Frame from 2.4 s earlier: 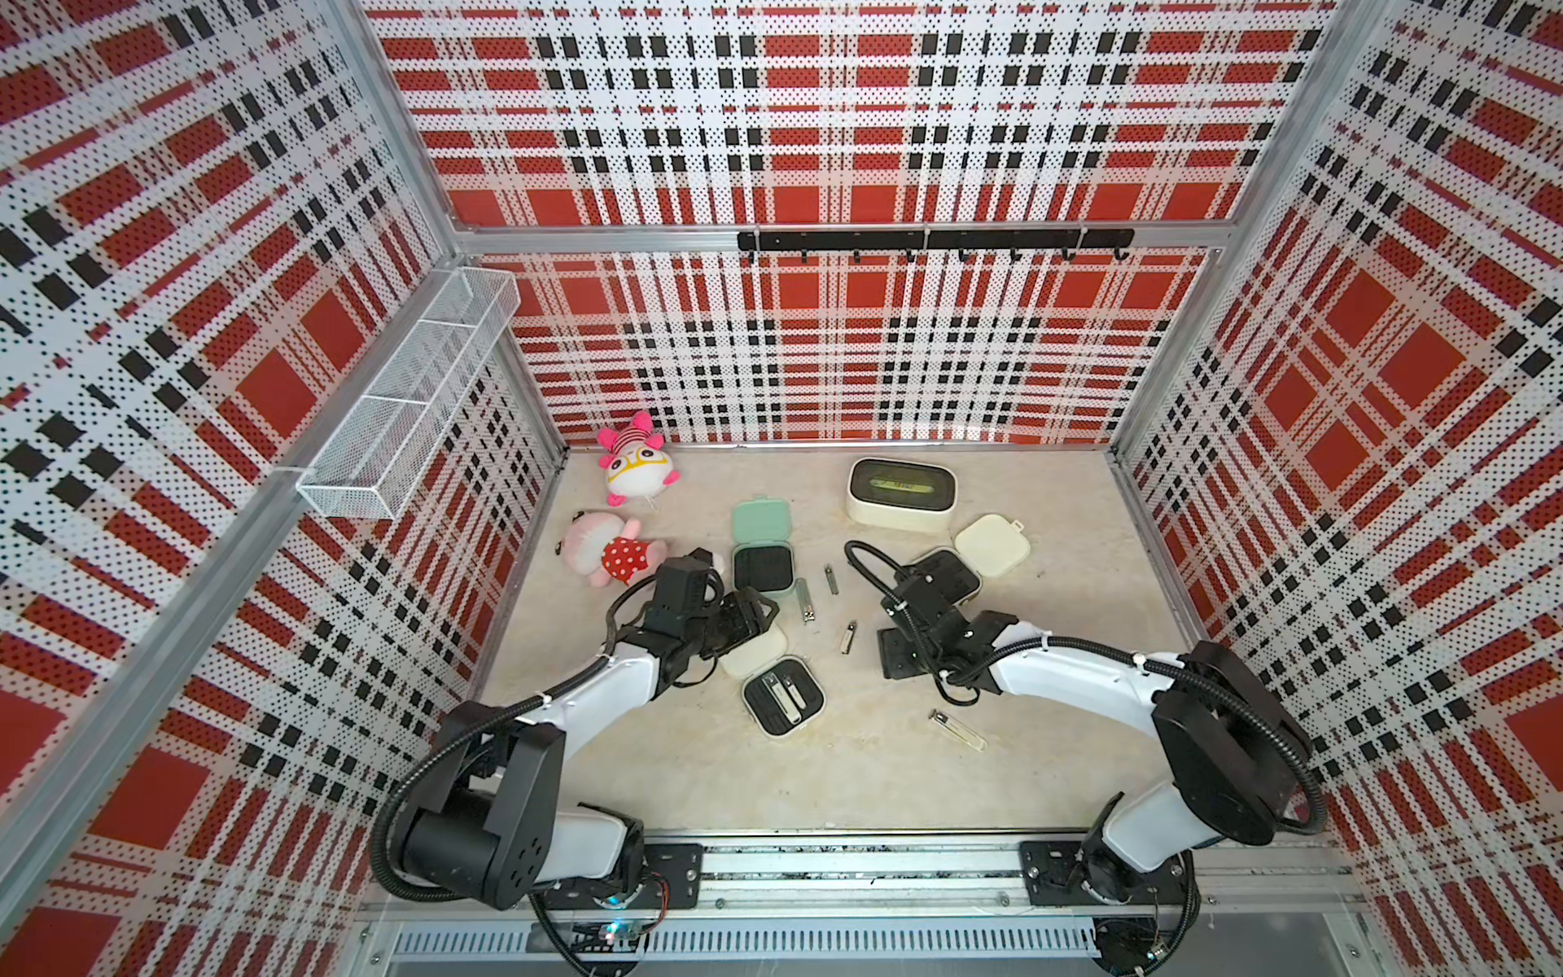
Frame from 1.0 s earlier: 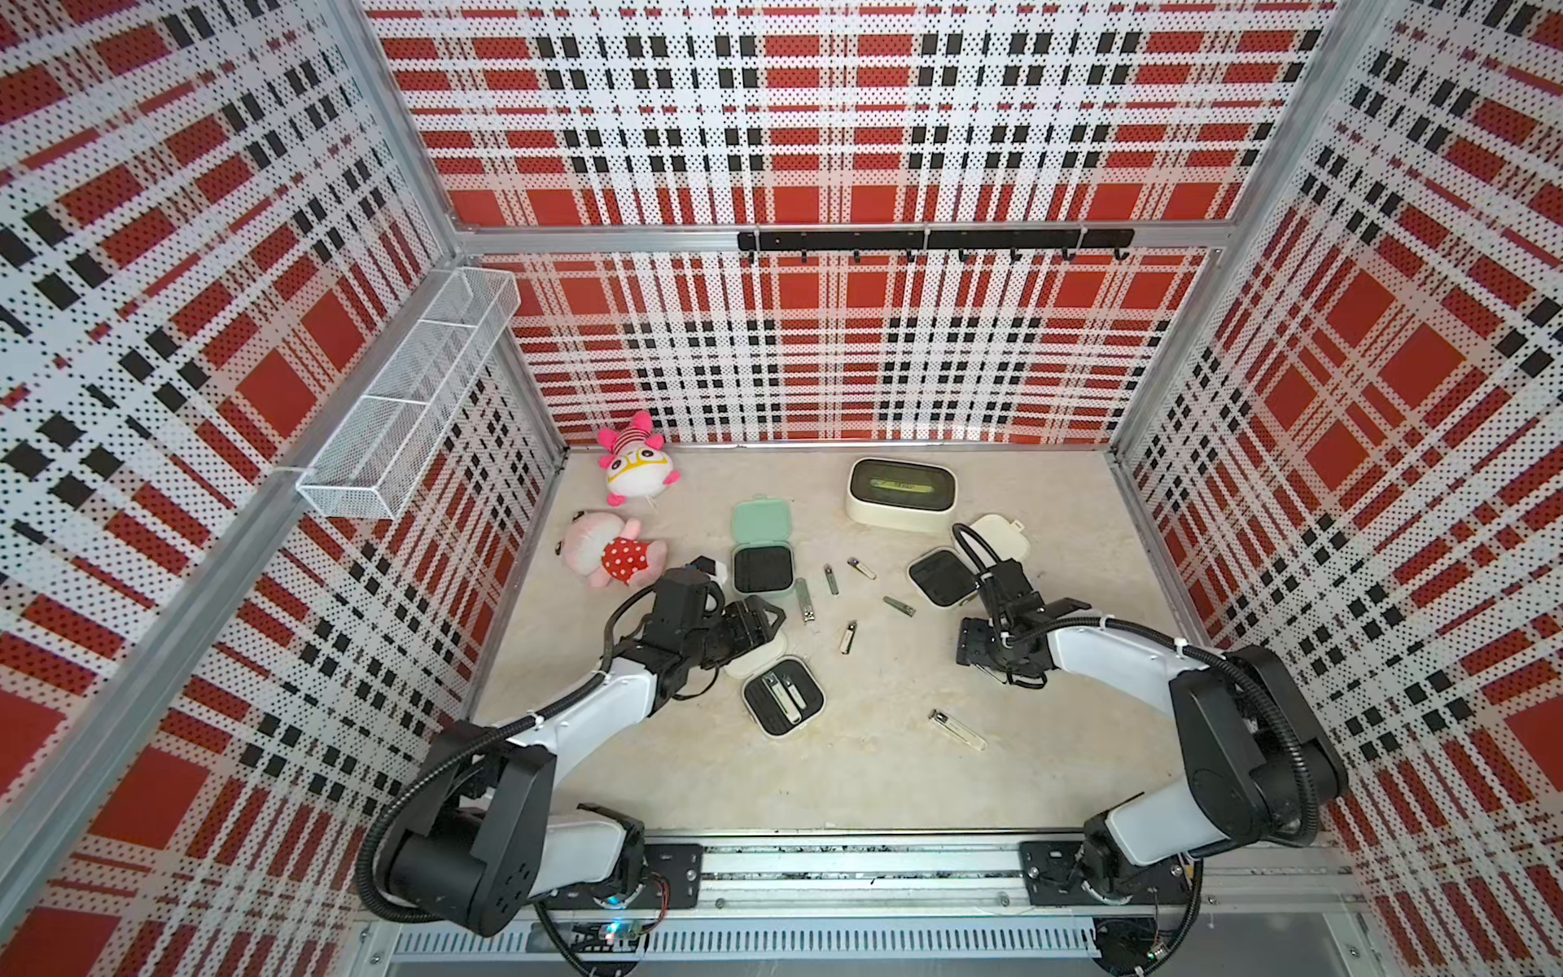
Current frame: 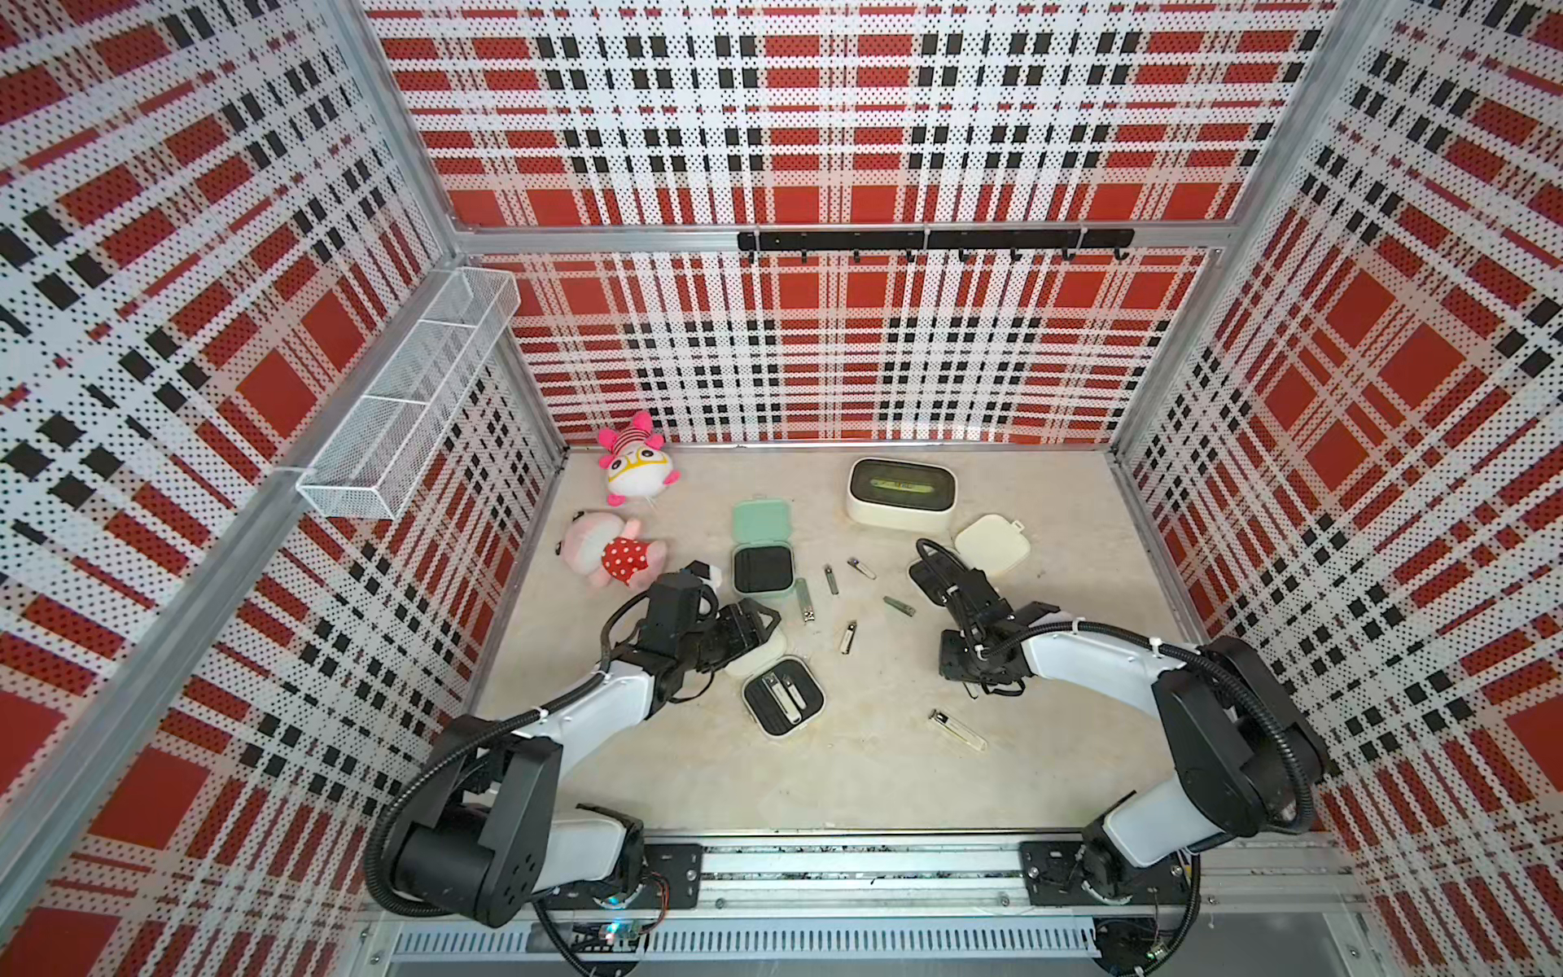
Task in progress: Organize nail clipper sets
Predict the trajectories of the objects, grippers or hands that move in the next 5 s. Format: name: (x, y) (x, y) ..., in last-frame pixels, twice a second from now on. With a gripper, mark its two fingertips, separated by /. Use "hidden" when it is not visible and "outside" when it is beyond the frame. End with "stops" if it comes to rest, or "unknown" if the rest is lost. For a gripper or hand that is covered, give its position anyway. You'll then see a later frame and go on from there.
silver nail clipper: (972, 684) (963, 685) (938, 677) (891, 652) (822, 664) (794, 678) stops
robot's right gripper: (949, 665)/(965, 668) (953, 668)/(963, 670) (953, 668)/(960, 669) (877, 627)/(883, 627) (785, 653)/(790, 650) (782, 661)/(788, 658) (786, 664)/(792, 660) stops

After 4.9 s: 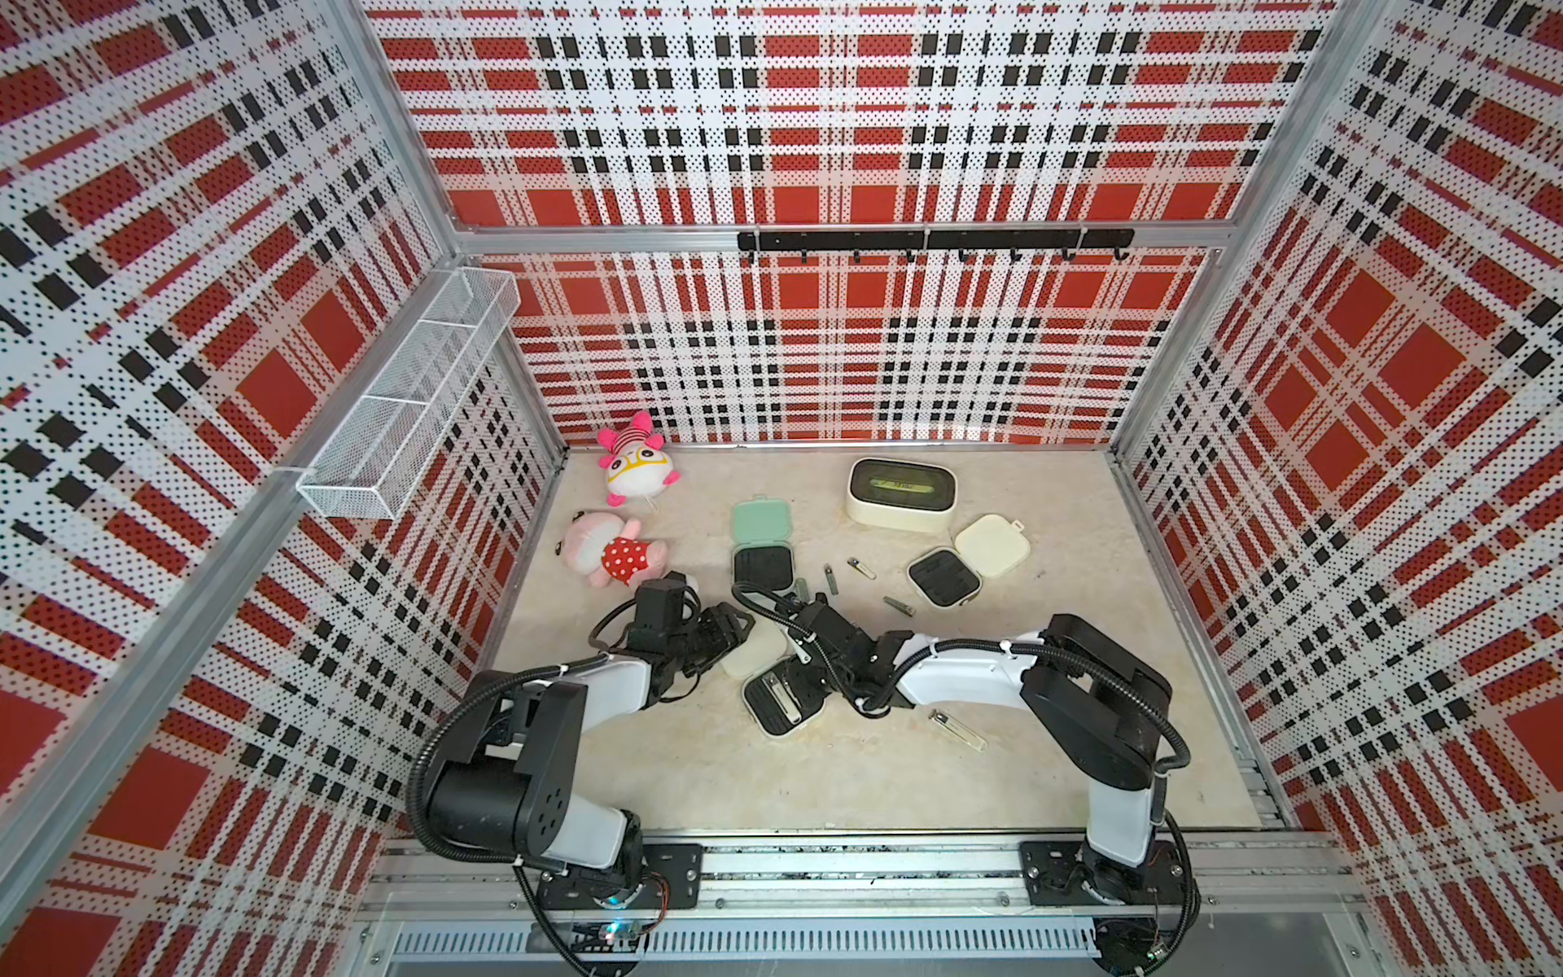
robot's right gripper: (788, 672)/(799, 665) (790, 669)/(805, 661) (790, 664)/(810, 653) (798, 661)/(827, 649) (795, 677)/(824, 665) (785, 695)/(810, 684) (784, 676)/(806, 669) (790, 675)/(809, 668) (794, 680)/(809, 675) stops

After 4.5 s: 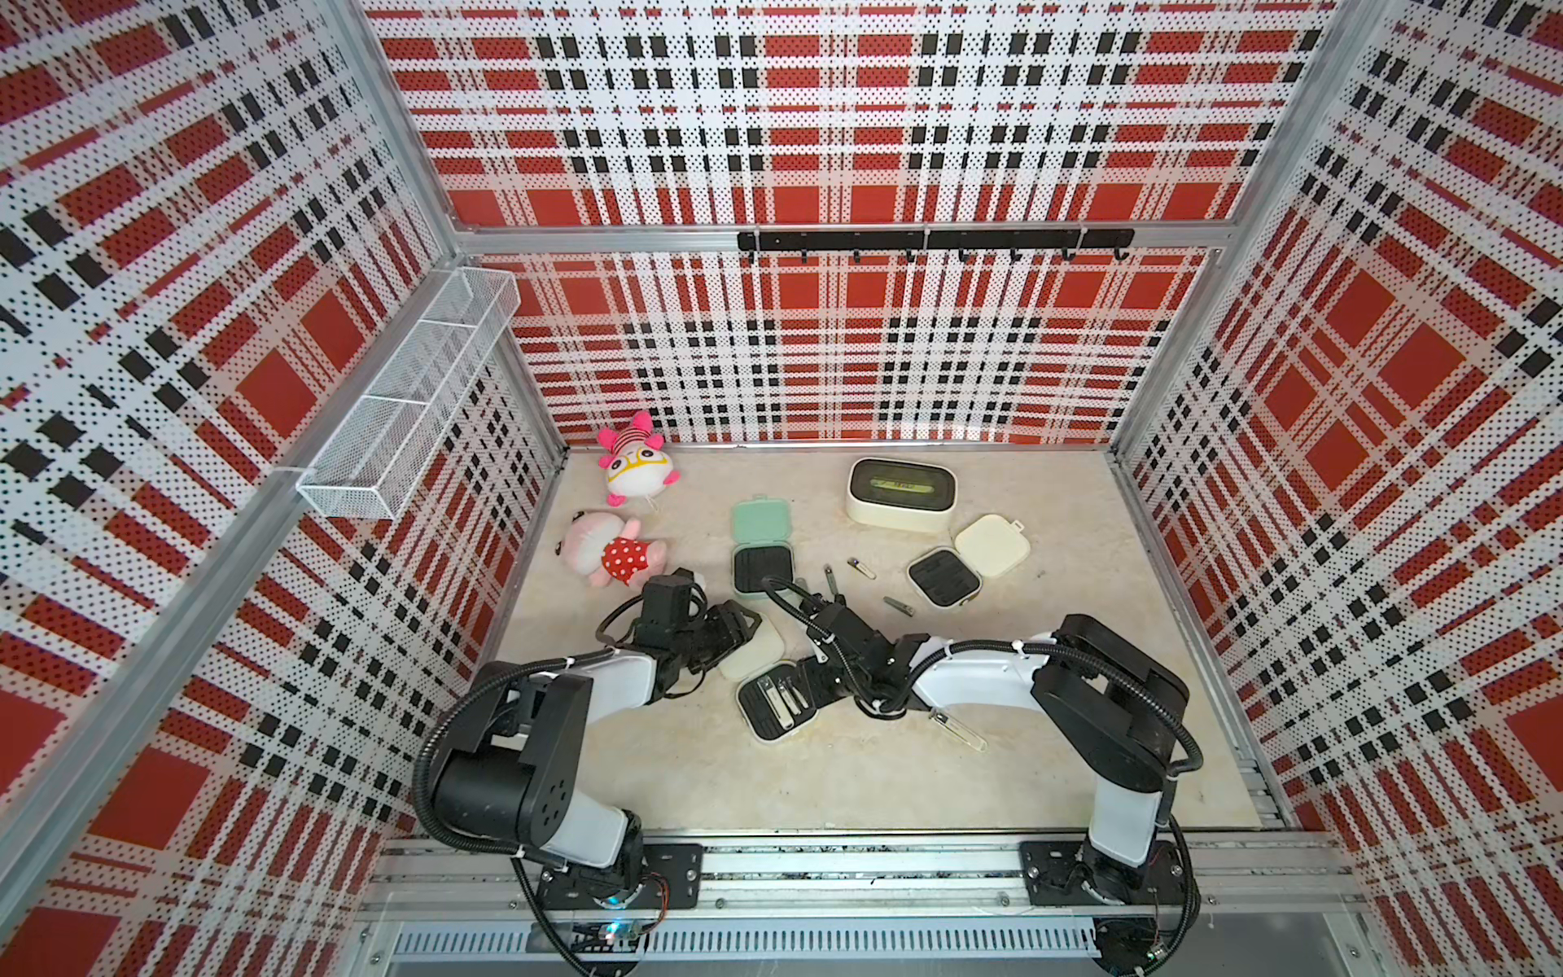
robot's left gripper: (735, 639)/(760, 620) (734, 639)/(760, 620) (734, 638)/(759, 619) (733, 638)/(759, 619) (733, 638)/(758, 619) (731, 640)/(758, 621) (728, 642)/(754, 622) (699, 611)/(729, 586) (680, 628)/(710, 594) (687, 620)/(714, 587) (710, 617)/(737, 589)
robot's right gripper: (793, 682)/(811, 676) (790, 688)/(814, 680) (789, 691)/(815, 682) (787, 696)/(808, 687) (790, 697)/(807, 690) (787, 696)/(807, 688) (778, 690)/(802, 680) (779, 693)/(801, 684) (778, 698)/(802, 689) (779, 757)/(796, 751) (782, 737)/(798, 735)

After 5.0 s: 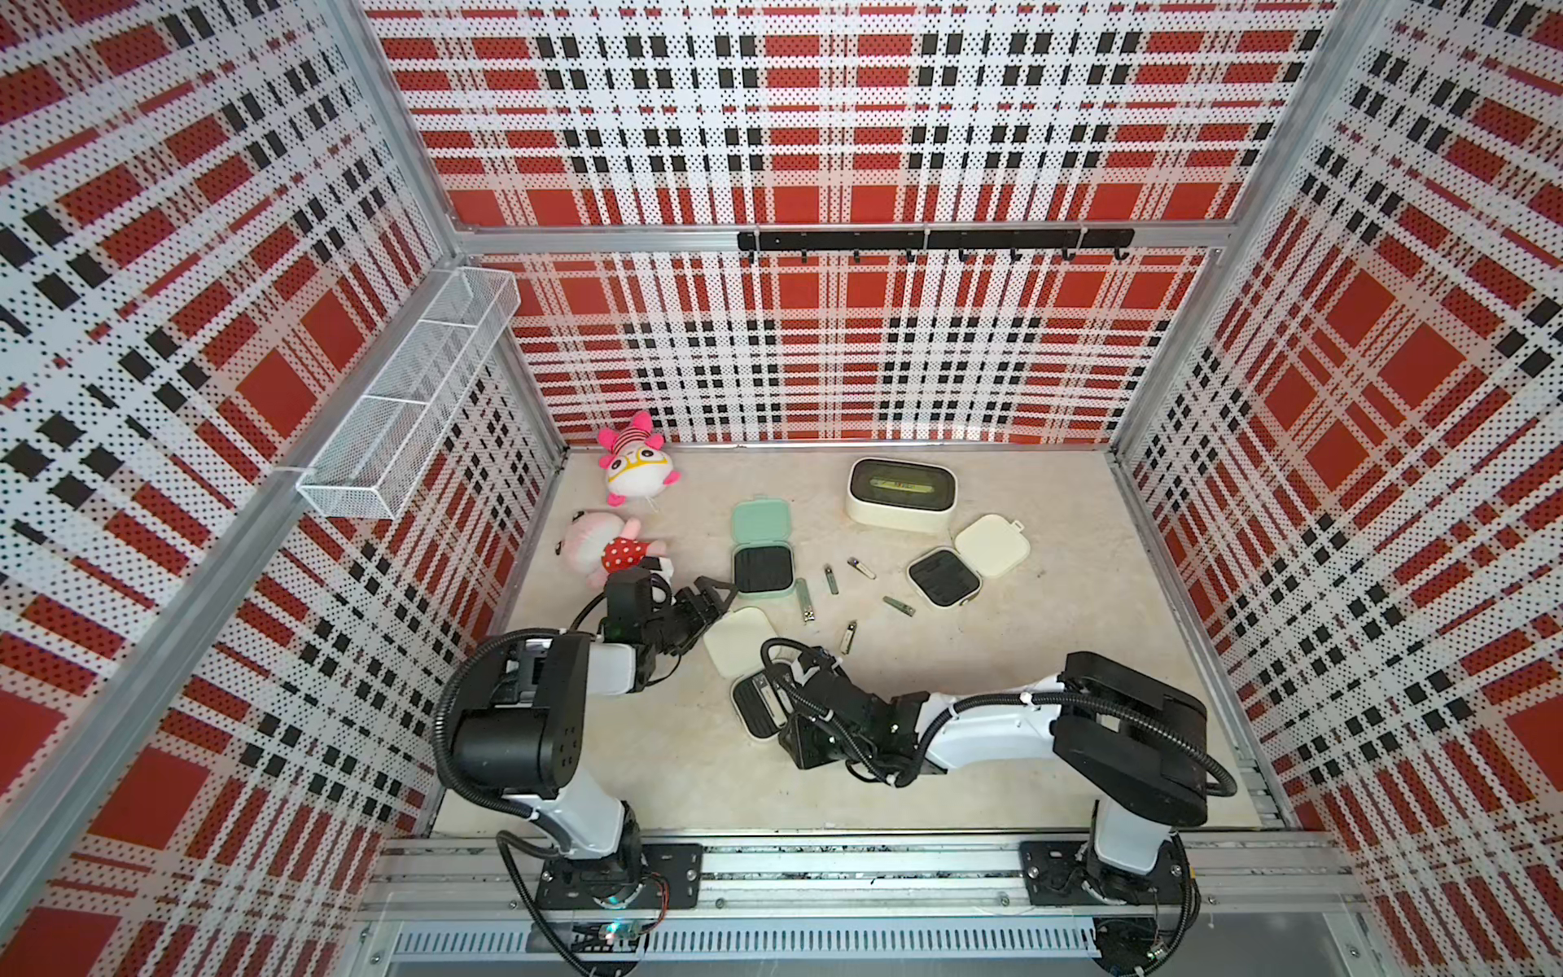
cream manicure case with orange label: (755, 674) (764, 652) (778, 645) (788, 640) (799, 637) (811, 645) (813, 650) (809, 643) stops
silver nail clipper: hidden (791, 672) (804, 661) (812, 651) (818, 635) hidden hidden hidden hidden hidden hidden
robot's left gripper: (710, 617)/(737, 589) (712, 622)/(741, 596) (736, 616)/(765, 595) (753, 611)/(781, 595) (777, 624)/(805, 607) (801, 635)/(830, 618) (806, 634)/(834, 613) (794, 625)/(822, 604) (794, 625)/(822, 604) (768, 613)/(803, 593) (769, 616)/(808, 606)
robot's right gripper: (782, 737)/(798, 735) (794, 712)/(810, 712) (808, 702)/(824, 702) (816, 694)/(831, 695) (830, 675)/(844, 678) (855, 663)/(871, 668) (845, 645)/(859, 650) (829, 654)/(842, 659) (828, 658)/(842, 664) (821, 654)/(836, 660) (817, 652)/(833, 658)

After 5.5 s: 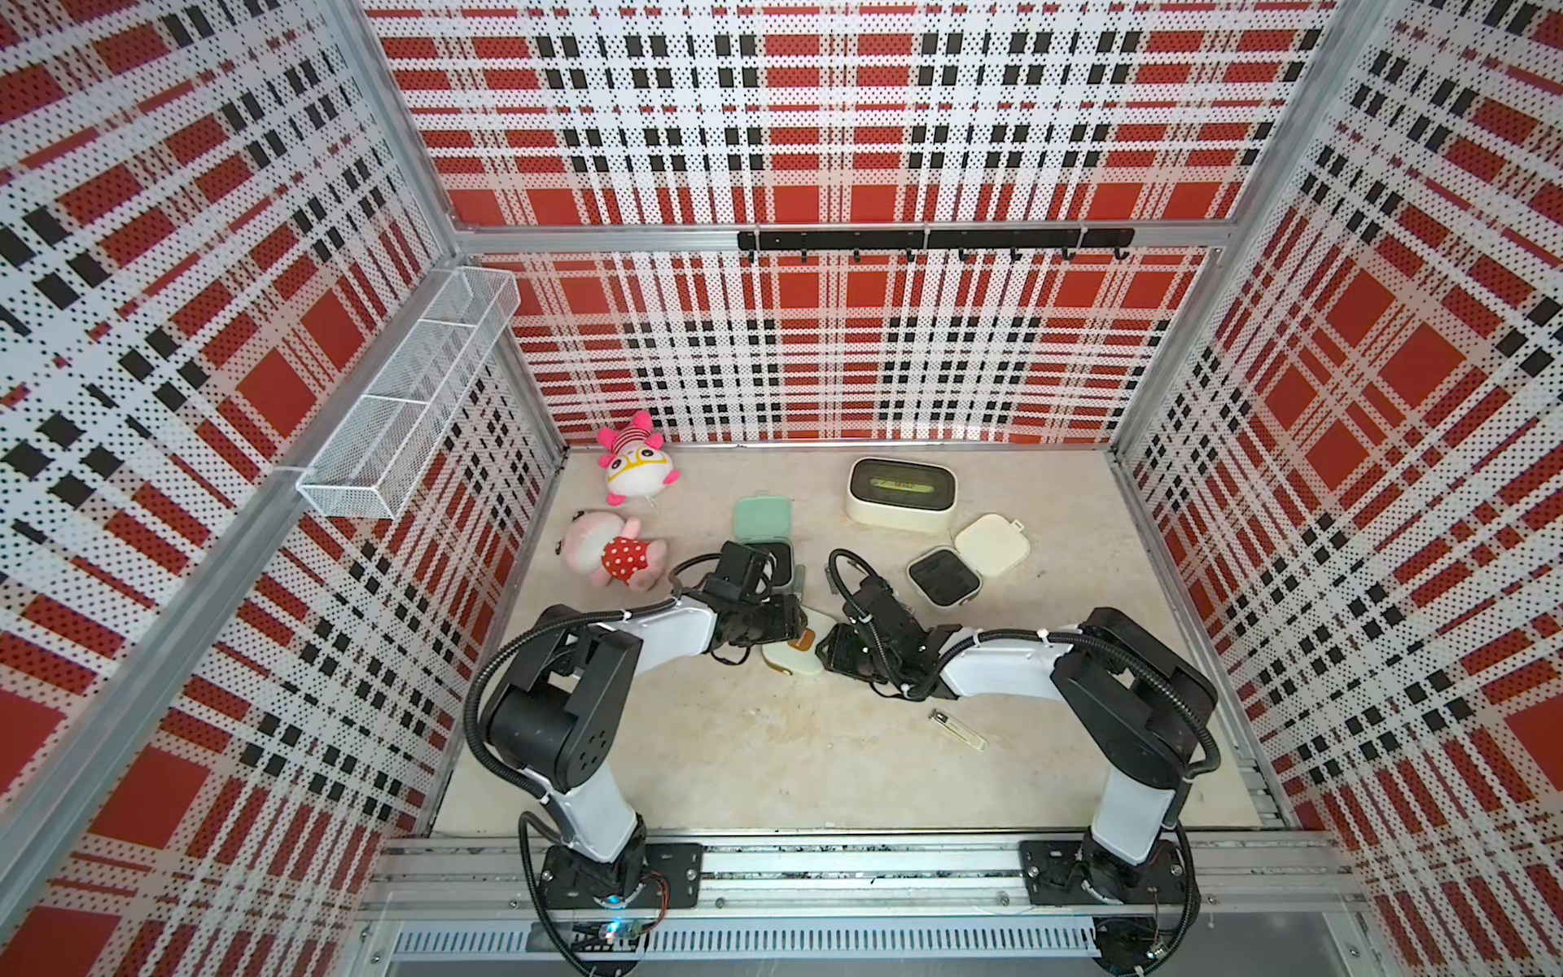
cream manicure case with orange label: (799, 642) (796, 647) (768, 646) (711, 642) hidden hidden hidden hidden hidden hidden hidden
robot's left gripper: (775, 630)/(809, 624) (766, 643)/(803, 633) (707, 591)/(747, 571) (683, 590)/(720, 566) (755, 599)/(795, 586) (804, 628)/(843, 617) (797, 635)/(835, 621) (788, 632)/(825, 618) (786, 631)/(823, 616) (785, 630)/(821, 615) (772, 634)/(808, 617)
robot's right gripper: (818, 650)/(833, 657) (816, 649)/(832, 657) (797, 653)/(815, 659) (715, 653)/(734, 657) (854, 587)/(871, 594) (959, 586)/(978, 597) (959, 586)/(976, 596) (957, 580)/(971, 589) stops

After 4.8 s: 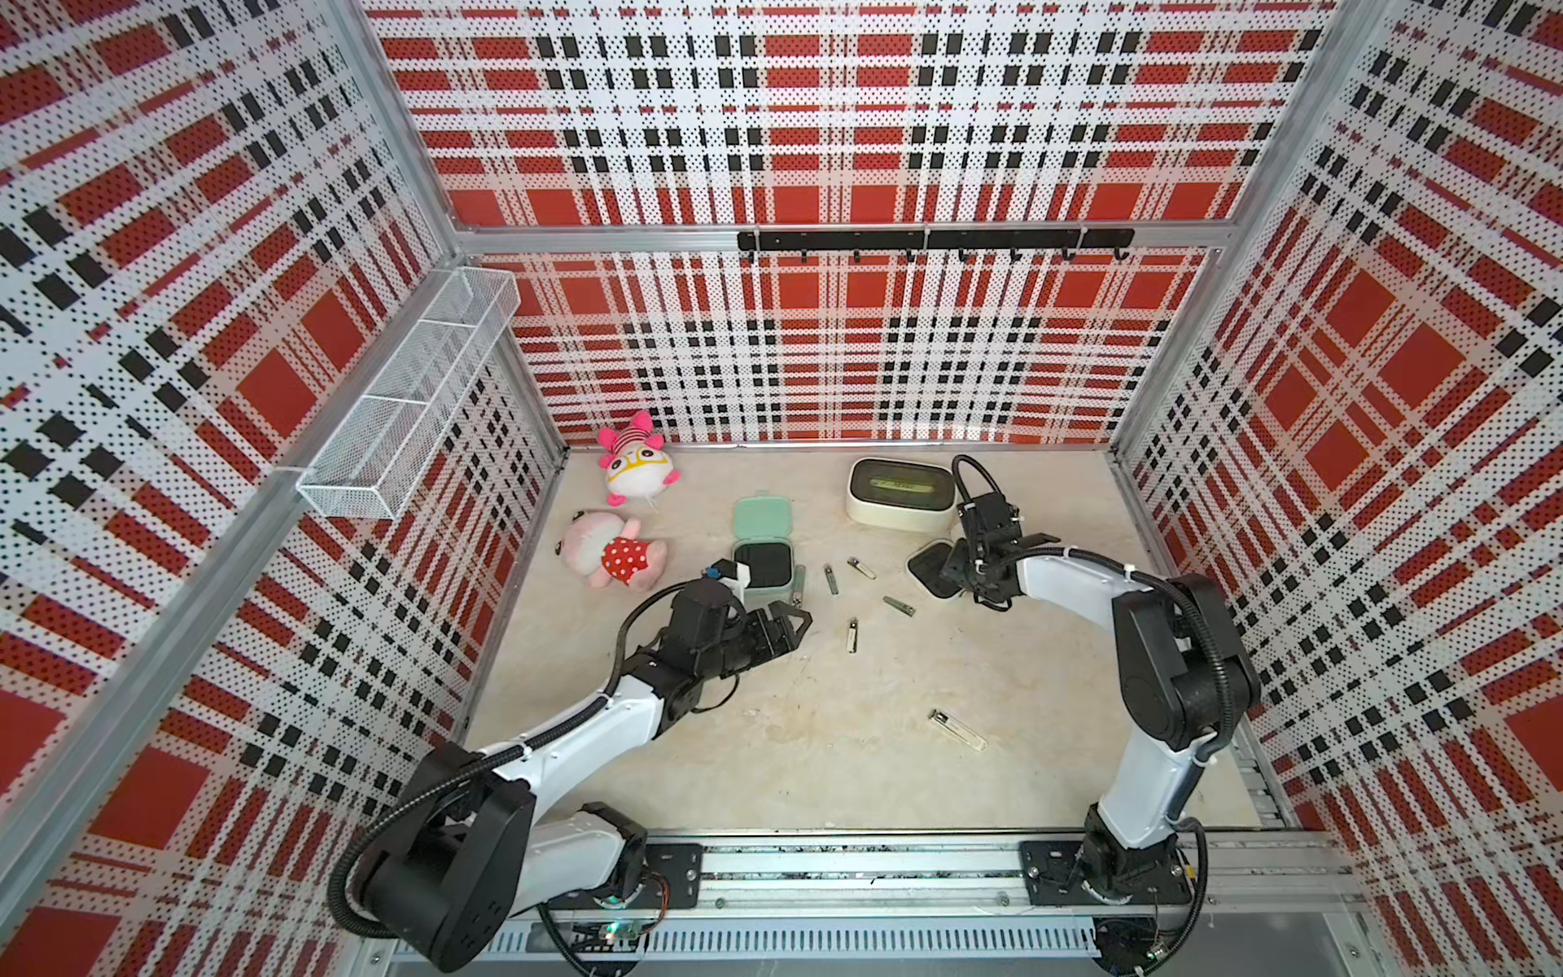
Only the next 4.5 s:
cream manicure case with black lining: (965, 554) (970, 558) (977, 564) (984, 569) (849, 605) (784, 668) stops
robot's left gripper: (774, 635)/(810, 618) (773, 634)/(808, 617) (773, 635)/(808, 618) (762, 625)/(796, 606) (713, 610)/(746, 587) (705, 620)/(739, 596) (726, 632)/(762, 611) (749, 681)/(787, 661) (749, 694)/(785, 674) (748, 695)/(784, 675)
robot's right gripper: (955, 565)/(980, 581) (958, 581)/(979, 594) (986, 594)/(993, 598) (1008, 603)/(1013, 606) (886, 617)/(891, 616) (811, 691)/(816, 689) (820, 690)/(851, 676) (904, 717)/(956, 709) (921, 725)/(949, 723) (913, 732)/(952, 730)

